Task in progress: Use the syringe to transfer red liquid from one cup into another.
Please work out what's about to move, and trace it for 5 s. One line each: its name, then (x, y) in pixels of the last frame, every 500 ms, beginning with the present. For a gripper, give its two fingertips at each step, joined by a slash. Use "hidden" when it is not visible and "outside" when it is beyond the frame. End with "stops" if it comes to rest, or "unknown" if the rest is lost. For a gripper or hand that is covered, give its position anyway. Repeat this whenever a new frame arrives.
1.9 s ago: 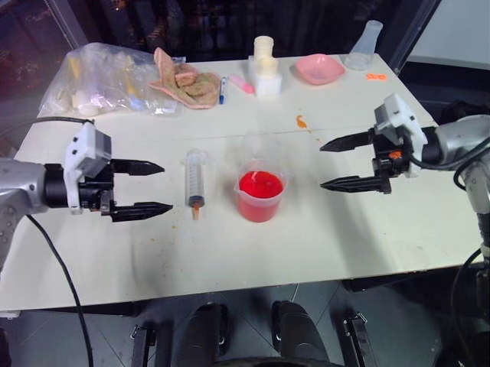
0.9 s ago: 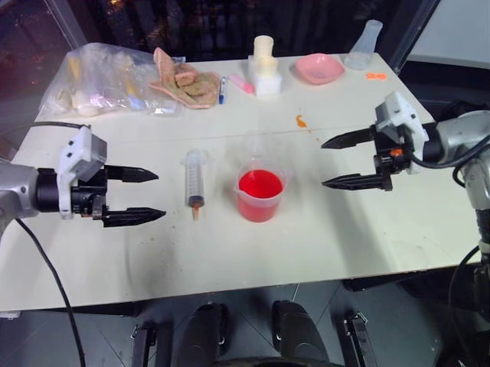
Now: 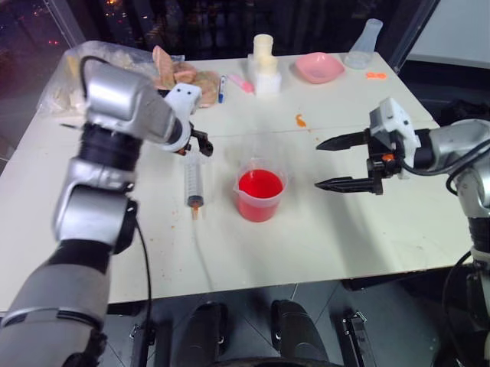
clear syringe with orange tip: (195, 180) (197, 180) (201, 179) (199, 176) (180, 95) (221, 62) (275, 106) (282, 138) (284, 150) (284, 153) (282, 155)
left gripper: (173, 141)/(209, 153) (174, 158)/(210, 161) (175, 168)/(208, 169) (185, 172)/(206, 169) (167, 88)/(187, 85) (211, 47)/(237, 49) (273, 90)/(296, 105) (284, 122)/(302, 141) (286, 134)/(302, 153) (286, 138)/(302, 156) (285, 141)/(301, 159)
right gripper: (315, 148)/(314, 185) (315, 150)/(312, 186) (314, 149)/(311, 186) (316, 148)/(312, 185) (317, 143)/(311, 179) (322, 116)/(311, 144) (327, 86)/(317, 105) (324, 92)/(319, 111) (311, 103)/(308, 124) (298, 115)/(294, 134) (289, 120)/(285, 130)

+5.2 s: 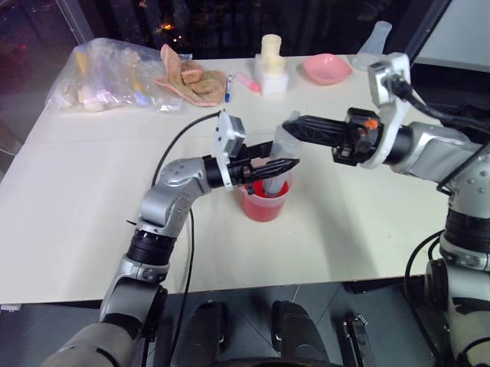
clear syringe with orange tip: (282, 157) (280, 153) (279, 150) (279, 147) (281, 138) (284, 116) (276, 97) (269, 84) (269, 93) stops
left gripper: (284, 142)/(299, 161) (281, 141)/(297, 159) (278, 141)/(296, 159) (277, 140)/(295, 157) (279, 131)/(298, 149) (281, 110)/(302, 127) (271, 92)/(293, 105) (263, 79)/(286, 90) (263, 88)/(285, 98) stops
right gripper: (286, 121)/(282, 125) (284, 115)/(280, 119) (283, 109)/(279, 113) (283, 103)/(279, 108) (290, 96)/(288, 106) (319, 91)/(317, 101) (315, 85)/(312, 95) (307, 76)/(302, 86) (282, 54)/(270, 63) (272, 48)/(259, 58) (263, 54)/(259, 58)

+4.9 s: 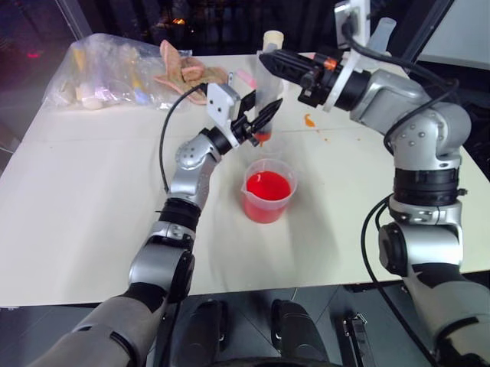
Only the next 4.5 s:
clear syringe with orange tip: (267, 95) (268, 98) (265, 108) (265, 112) (266, 110) (272, 94) (266, 83) (224, 55) (192, 137) (187, 172)
left gripper: (260, 89)/(283, 99) (261, 92)/(283, 102) (259, 100)/(280, 110) (261, 101)/(283, 111) (262, 97)/(283, 107) (265, 83)/(286, 96) (259, 70)/(283, 79) (214, 46)/(236, 43) (184, 131)/(205, 131) (169, 166)/(207, 168)
right gripper: (263, 54)/(259, 57) (263, 57)/(259, 61) (260, 69)/(256, 73) (262, 78)/(257, 81) (262, 75)/(257, 78) (276, 82)/(268, 88) (311, 81)/(304, 85) (322, 86)/(315, 91) (311, 130)/(307, 155) (308, 142)/(304, 171)

